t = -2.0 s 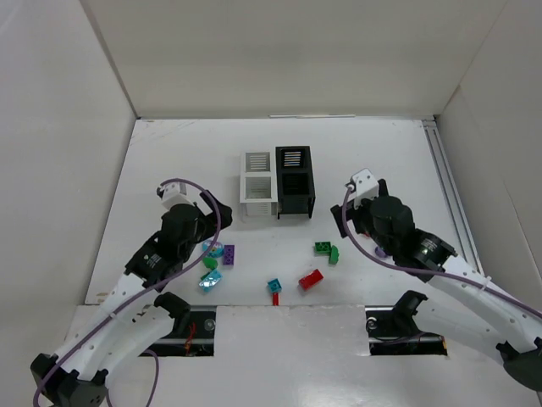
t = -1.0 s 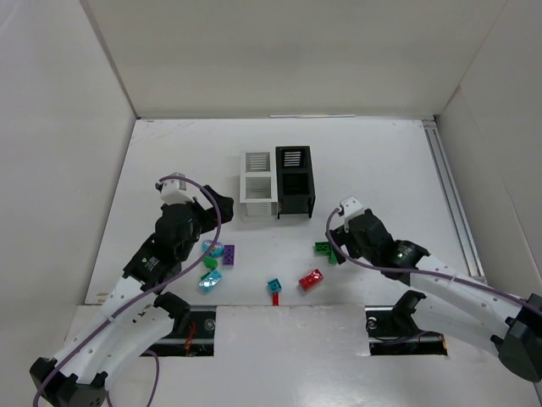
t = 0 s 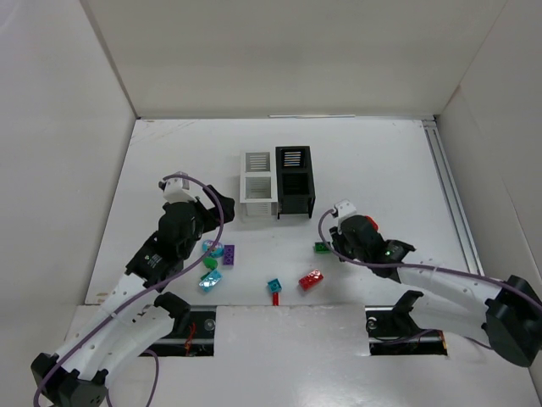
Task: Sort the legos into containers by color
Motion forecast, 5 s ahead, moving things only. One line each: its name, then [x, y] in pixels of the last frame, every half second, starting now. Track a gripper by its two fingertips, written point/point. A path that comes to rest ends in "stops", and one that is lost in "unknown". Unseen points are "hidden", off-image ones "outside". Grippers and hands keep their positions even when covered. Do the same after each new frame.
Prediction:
green rectangular lego brick: [323, 248] [323, 248] [323, 248] [323, 248] hidden hidden hidden hidden hidden hidden [292, 200]
robot's left gripper: [205, 209]/[232, 199] [206, 210]/[234, 201] [209, 211]/[237, 202] [212, 212]/[239, 203] [213, 222]/[238, 211] [210, 226]/[236, 214] [210, 229]/[234, 216] [208, 244]/[231, 226] [205, 260]/[226, 238] [211, 264]/[221, 250] [210, 265]/[217, 253]
robot's right gripper: [335, 246]/[341, 243] [305, 185]/[311, 180] [285, 189]/[297, 175] [307, 211]/[327, 191] [312, 249]/[331, 231] [311, 253]/[328, 240] [320, 247]/[333, 238] [294, 187]/[307, 176] [285, 192]/[307, 171] [304, 200]/[328, 181] [311, 208]/[334, 190]

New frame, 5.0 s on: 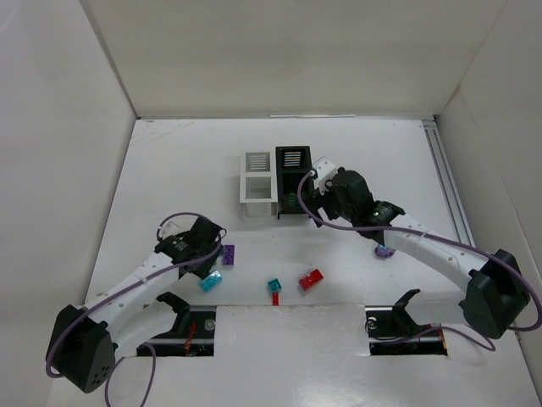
robot's left gripper: [210, 265]/[217, 252] [212, 268]/[216, 261] [212, 263]/[216, 258] [221, 208]/[226, 203] [310, 178]/[316, 178] [303, 174]/[309, 174] [295, 185]/[304, 186] [278, 180]/[308, 182] [234, 213]/[265, 205] [222, 226]/[250, 213] [214, 231]/[241, 216]
robot's right gripper: [311, 209]/[334, 191] [321, 208]/[345, 192] [328, 207]/[351, 191] [341, 200]/[367, 185] [355, 203]/[382, 189] [356, 209]/[382, 194] [356, 212]/[382, 196] [347, 219]/[369, 199] [289, 273]/[298, 244] [264, 286]/[278, 262] [270, 281]/[276, 273]

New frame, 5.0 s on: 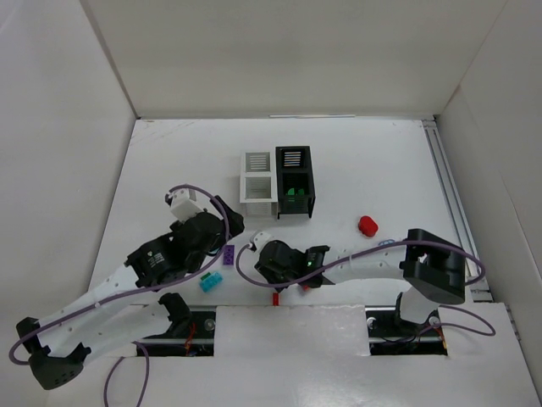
teal oval printed lego: hidden hidden hidden [213, 242] [213, 242] [214, 242] [216, 236] [216, 226] hidden hidden hidden
robot's left gripper: [213, 231]/[241, 216] [212, 244]/[237, 226] [210, 247]/[235, 228] [206, 236]/[229, 215] [205, 235]/[228, 215] [205, 244]/[228, 226] [212, 243]/[221, 236] [211, 189]/[221, 181] [270, 148]/[282, 145] [288, 145]/[299, 144] [281, 156]/[308, 155]
robot's right gripper: [270, 281]/[276, 273] [265, 249]/[271, 239] [289, 158]/[296, 150] [286, 154]/[292, 145] [288, 161]/[304, 141] [318, 176]/[338, 155] [328, 177]/[350, 158] [362, 185]/[390, 172] [385, 196]/[416, 188] [388, 195]/[419, 188] [380, 195]/[409, 184]

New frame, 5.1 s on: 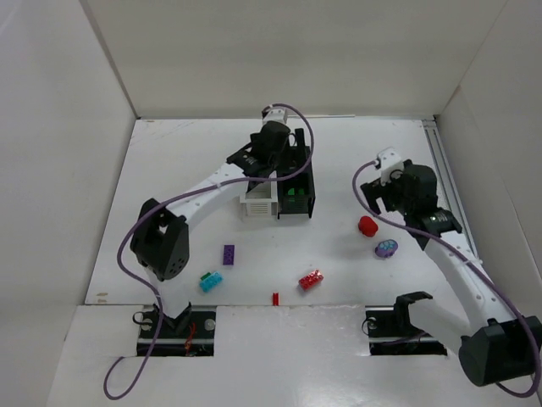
teal rectangular lego brick: [210, 281] [210, 281] [210, 281] hidden hidden [238, 232] [288, 156] [286, 150] hidden [299, 159] [299, 159]
robot's left gripper: [275, 157]/[304, 155] [215, 211]/[243, 195] [192, 221]/[217, 199] [190, 223]/[215, 201] [189, 223]/[214, 201] [190, 220]/[215, 198] [203, 214]/[230, 196] [212, 215]/[241, 201] [215, 226]/[244, 214] [221, 245]/[249, 234] [222, 254]/[248, 243]
robot's right gripper: [369, 197]/[396, 181] [284, 248]/[284, 216] [231, 292]/[214, 267] [217, 293]/[202, 272] [212, 286]/[206, 278] [239, 232]/[235, 221] [287, 164]/[290, 154] [286, 160]/[290, 146] [296, 162]/[307, 134] [357, 188]/[384, 169] [374, 209]/[401, 196]

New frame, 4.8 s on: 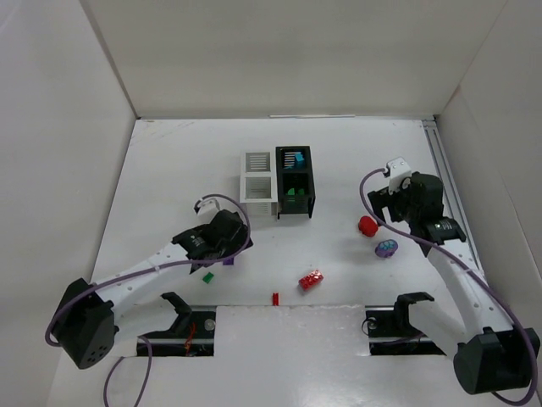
purple rectangular lego brick: [229, 254] [235, 254] [238, 251] hidden hidden hidden hidden [255, 196] stops
purple oval printed lego: [386, 248] [386, 248] [386, 248] [386, 248] [386, 248] [386, 248] [386, 248] [386, 248] [386, 248] hidden [277, 176]
robot's left gripper: [220, 253]/[247, 241] [228, 255]/[241, 250] [241, 229]/[249, 227] [249, 185]/[257, 183] [248, 182]/[260, 180] [240, 185]/[269, 179] [232, 208]/[261, 202] [231, 224]/[260, 218] [232, 223]/[261, 218] [232, 226]/[260, 220] [225, 237]/[252, 226]
robot's right gripper: [375, 207]/[402, 195] [374, 209]/[401, 197] [377, 210]/[404, 198] [379, 212]/[407, 201] [381, 219]/[409, 210] [381, 221]/[409, 212] [382, 228]/[412, 225] [368, 248]/[394, 251] [377, 246]/[396, 250] [364, 225]/[382, 220] [273, 189]/[283, 169]

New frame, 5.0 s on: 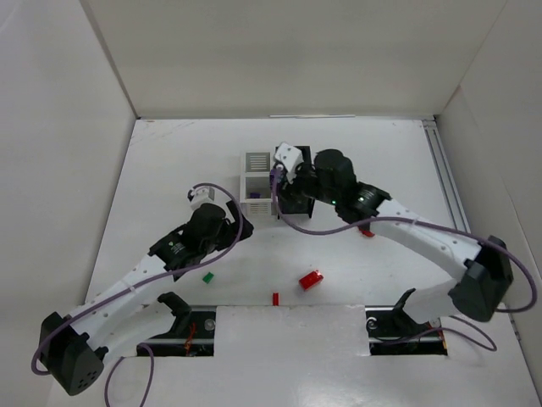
purple oval printed lego: [277, 176] hidden [263, 195] [263, 195] [263, 195] [263, 195] hidden [263, 195] stops
red rectangular lego brick: [311, 279] [311, 279] [311, 279] [311, 279] [311, 279] [311, 279] [309, 230] [305, 240] [300, 241] [297, 238] [296, 236]
robot's left gripper: [225, 237]/[252, 226] [223, 242]/[249, 230] [228, 238]/[256, 231] [296, 257]/[318, 271] [310, 270]/[321, 279] [313, 273]/[320, 278] [308, 221]/[314, 227] [306, 230]/[309, 239] [301, 233]/[304, 243] [298, 230]/[301, 241] [297, 228]/[300, 238]
robot's right gripper: [272, 189]/[283, 169] [253, 197]/[262, 177] [259, 190]/[274, 163] [347, 194]/[373, 176] [365, 202]/[392, 187] [364, 208]/[391, 192] [335, 225]/[345, 193] [310, 246]/[305, 213] [306, 247]/[300, 222] [303, 248]/[298, 228] [300, 245]/[296, 232]

